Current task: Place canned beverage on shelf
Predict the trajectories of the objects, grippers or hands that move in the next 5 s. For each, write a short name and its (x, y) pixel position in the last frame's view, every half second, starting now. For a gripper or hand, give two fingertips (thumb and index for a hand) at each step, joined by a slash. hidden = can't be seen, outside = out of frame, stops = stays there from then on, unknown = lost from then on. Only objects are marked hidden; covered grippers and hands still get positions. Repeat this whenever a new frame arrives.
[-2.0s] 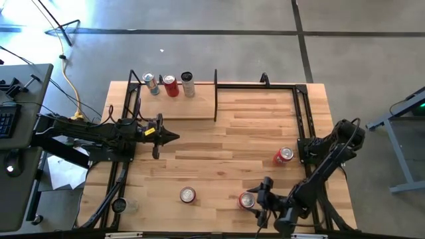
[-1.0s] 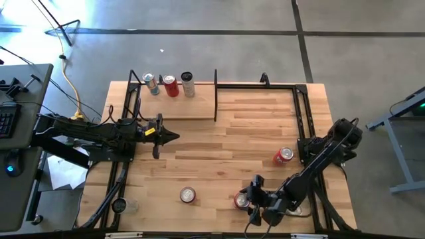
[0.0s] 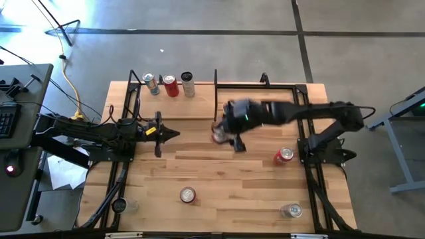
bright red soda can: (220, 134) (206, 96) (205, 93) (205, 90) stops
human hand: outside outside outside outside (224, 224)/(229, 209) (222, 222)/(224, 204) (222, 228)/(220, 213) outside outside outside outside
robot's left gripper: (180, 133)/(180, 133) (183, 130)/(183, 130) (184, 130)/(184, 130) (184, 130)/(184, 130) (184, 131)/(184, 131) (184, 131)/(184, 131) (184, 131)/(184, 131) (185, 132)/(185, 132) (184, 142)/(184, 142) (183, 152)/(183, 152) (182, 160)/(182, 160)
robot's right gripper: (218, 141)/(215, 129) (204, 99)/(201, 88) (205, 83)/(203, 73) (201, 85)/(200, 76) (201, 87)/(201, 78) (200, 85)/(201, 74) (198, 79)/(199, 68) (201, 105)/(201, 103) (204, 130)/(204, 130) (215, 156)/(215, 156) (210, 174)/(210, 174)

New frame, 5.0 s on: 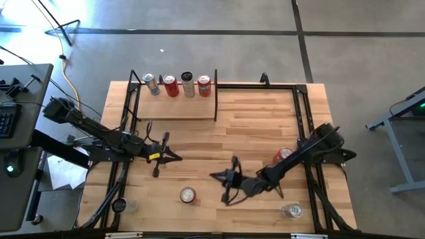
dark red soda can: (188, 195) (188, 195) (188, 195) (187, 193) (184, 184) (182, 153) (181, 116) (179, 111) (180, 119) (180, 126) (184, 129)
tall silver can with black lid: (188, 84) (188, 84) (188, 84) (188, 84) (188, 84) (188, 84) (188, 84) (189, 86) (190, 91) (191, 95) (195, 104)
robot's left gripper: (182, 160)/(182, 160) (180, 164)/(180, 164) (179, 166)/(179, 166) (178, 167)/(178, 167) (174, 167)/(174, 167) (166, 160)/(166, 160) (167, 156)/(167, 156) stops
robot's right gripper: (210, 174)/(210, 174) (188, 202)/(191, 190) (184, 200)/(191, 184) (183, 199)/(190, 183) (179, 195)/(182, 180) (179, 162)/(176, 148) (183, 117)/(177, 105) (173, 104)/(170, 93) (170, 99)/(169, 88) (179, 117)/(176, 105) (183, 136)/(178, 124)

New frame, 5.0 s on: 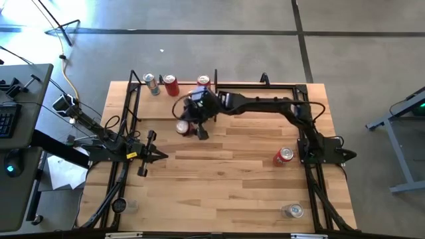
dark red soda can: (184, 129) (200, 148) (205, 147) (206, 148) (206, 148) (207, 148) (207, 148) (209, 146) stops
robot's left gripper: (168, 157)/(168, 157) (168, 157)/(168, 157) (170, 153)/(170, 153) (171, 151)/(171, 151) (176, 141)/(176, 141) (184, 138)/(184, 138) (199, 133)/(199, 133) (203, 140)/(203, 140) (203, 145)/(203, 145) (195, 131)/(195, 132) (189, 126)/(190, 129)
robot's right gripper: (183, 136)/(178, 124) (198, 154)/(194, 141) (203, 153)/(200, 141) (205, 154)/(202, 138) (211, 163)/(209, 155) (207, 162)/(207, 161) (204, 156)/(204, 156) (213, 150)/(213, 150) (222, 142)/(222, 142) (227, 139)/(227, 139) (219, 133)/(219, 133)

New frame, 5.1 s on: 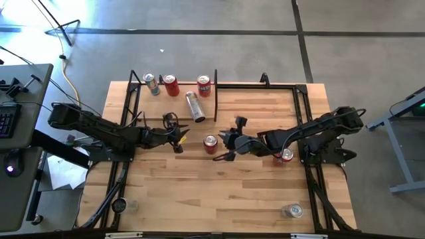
robot's left gripper: (189, 125)/(190, 129) (193, 120)/(196, 130) (199, 114)/(202, 124) (197, 113)/(200, 120) (198, 117)/(199, 117) (196, 113)/(196, 113) (189, 114)/(191, 118) (178, 115)/(178, 115) (180, 110)/(180, 110) (184, 111)/(184, 111) (186, 111)/(186, 111)
robot's right gripper: (219, 133)/(220, 131) (218, 135)/(221, 127) (219, 136)/(222, 128) (219, 136)/(222, 128) (219, 136)/(222, 128) (219, 136)/(222, 128) (219, 136)/(222, 128) (209, 123)/(209, 123) (201, 112)/(201, 112) (201, 109)/(201, 109) (201, 107)/(201, 107)

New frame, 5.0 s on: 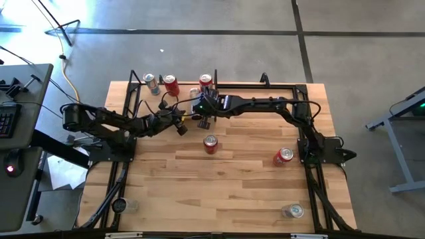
tall silver can with black lid: (195, 104) (196, 104) (196, 104) (196, 104) (197, 104) (196, 103) (186, 100) (184, 100) (184, 100) (186, 104) (193, 108)
robot's left gripper: (186, 111)/(186, 111) (186, 112)/(186, 112) (181, 116)/(181, 116) (181, 116)/(181, 116) (180, 115)/(181, 115) (179, 114)/(179, 114) (179, 114)/(179, 114) (175, 113)/(175, 113) (172, 114)/(172, 114) stops
robot's right gripper: (201, 107)/(201, 107) (198, 112)/(198, 111) (197, 121)/(198, 110) (191, 104)/(192, 102) (194, 107)/(194, 107) (198, 103)/(198, 103) (192, 108)/(192, 108) (180, 97)/(180, 97) (180, 97)/(180, 97) (181, 107)/(181, 107) (180, 114)/(180, 114)

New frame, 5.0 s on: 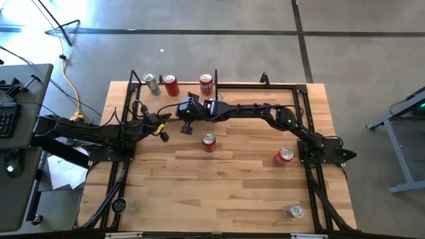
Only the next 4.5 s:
tall silver can with black lid: (193, 108) (204, 107) (207, 107) (209, 108) (210, 108) (209, 108) (208, 108) (199, 111) (192, 115) (192, 116)
robot's left gripper: (171, 114)/(171, 114) (172, 117)/(172, 117) (179, 118)/(179, 119) (197, 109)/(202, 117) (203, 108)/(210, 116) (204, 108)/(210, 117) (200, 109)/(205, 117) (188, 110)/(193, 118) (180, 116)/(185, 123) (182, 119)/(184, 129)
robot's right gripper: (180, 114)/(180, 114) (189, 116)/(189, 116) (213, 119)/(213, 119) (230, 120)/(230, 120) (231, 120)/(231, 120) (231, 120)/(231, 120) (231, 120)/(231, 120) (231, 121)/(231, 121) (228, 126)/(228, 126) (217, 126)/(219, 119)

